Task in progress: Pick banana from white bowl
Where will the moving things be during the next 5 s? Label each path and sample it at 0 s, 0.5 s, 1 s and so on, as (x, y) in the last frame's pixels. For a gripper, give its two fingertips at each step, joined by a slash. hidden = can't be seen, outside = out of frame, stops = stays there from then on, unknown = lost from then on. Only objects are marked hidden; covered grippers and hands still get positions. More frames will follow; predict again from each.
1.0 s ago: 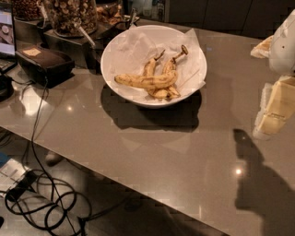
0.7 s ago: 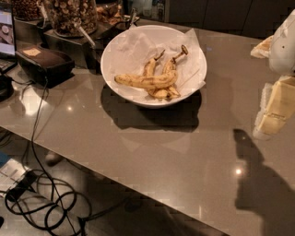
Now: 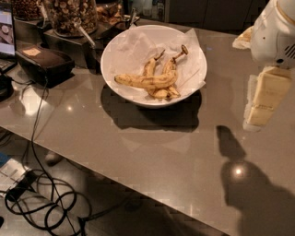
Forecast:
robot gripper: (251, 129)/(234, 45) (242, 124)/(221, 43) (225, 108)/(206, 36) (211, 90)/(192, 21) (195, 82)/(177, 15) (174, 77)/(159, 17) (163, 75)/(150, 19) (169, 87)/(159, 32) (172, 94)/(164, 43) (174, 92)/(165, 45) (170, 86)/(162, 48)

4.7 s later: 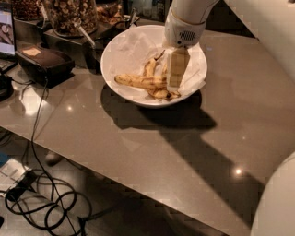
spotted yellow banana: (154, 78) (154, 78) (154, 78) (154, 78) (154, 78) (154, 78) (155, 78) (156, 79) (156, 75) (156, 71) (154, 71)
robot gripper: (172, 89)/(164, 45) (169, 85)/(161, 50) (166, 84)/(159, 55) (164, 86)/(158, 59) (162, 91)/(157, 65) (161, 97)/(157, 71) (160, 97)/(159, 77) (161, 94)/(160, 77) (163, 89)/(161, 73) (165, 84)/(162, 68) (163, 84)/(160, 68)

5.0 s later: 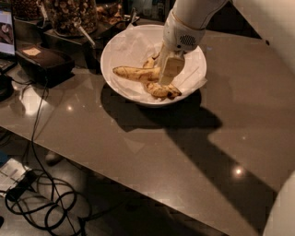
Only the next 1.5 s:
spotted yellow banana: (154, 71) (151, 74) (148, 78) (146, 81)
robot gripper: (163, 84)/(160, 68) (161, 88)/(158, 72) (158, 93)/(156, 75) (157, 95)/(154, 77)

